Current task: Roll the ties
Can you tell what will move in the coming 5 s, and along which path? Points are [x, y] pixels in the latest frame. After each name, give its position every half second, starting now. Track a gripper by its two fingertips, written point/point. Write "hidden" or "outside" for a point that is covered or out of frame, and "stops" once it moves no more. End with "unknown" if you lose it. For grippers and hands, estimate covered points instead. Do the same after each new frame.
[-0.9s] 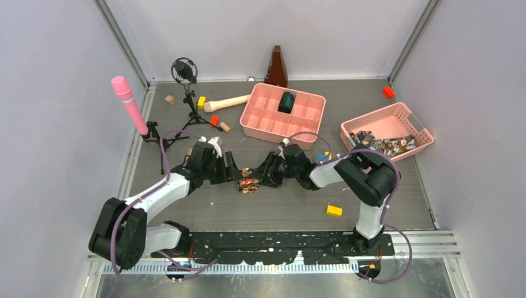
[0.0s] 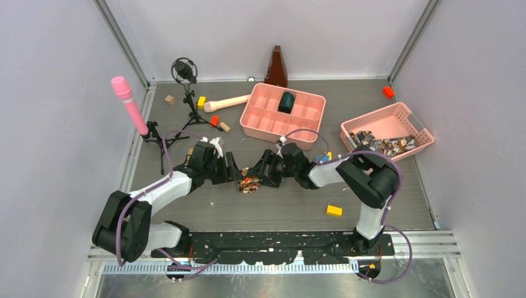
rolled floral tie: [249, 181] [248, 181] [249, 178] [255, 161] [262, 140] [269, 119] [267, 116] [265, 118] stops
robot's left gripper: [231, 179]/[243, 177] [231, 179]/[243, 176] [225, 168]/[239, 165] [218, 168]/[233, 164] [217, 168]/[231, 164] [216, 170]/[230, 166] [212, 170]/[227, 166] stops
robot's right gripper: [247, 175]/[257, 182] [249, 178]/[256, 182] [250, 176]/[257, 179] [256, 145]/[263, 148] [268, 108]/[277, 113] [269, 113]/[279, 117] [266, 110]/[275, 115] [264, 112]/[274, 115] [264, 118]/[273, 121] [263, 120]/[272, 123] [259, 117]/[274, 121]

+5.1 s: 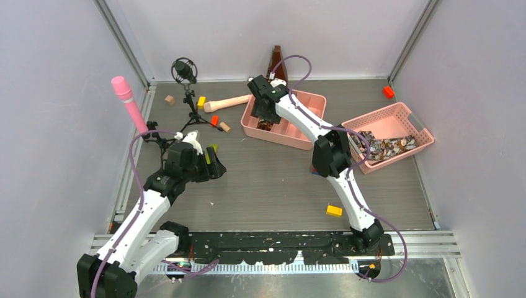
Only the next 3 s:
robot's left gripper: [210, 172]/[225, 169] [207, 171]/[224, 167] [203, 168]/[223, 163] [198, 162]/[220, 156] [196, 158]/[218, 153] [196, 155]/[219, 149] [197, 153]/[220, 148]
robot's right gripper: [259, 117]/[274, 121] [263, 109]/[279, 114] [276, 107]/[296, 109] [299, 120]/[320, 121] [315, 139]/[337, 140] [312, 141]/[334, 145] [320, 138]/[342, 144]

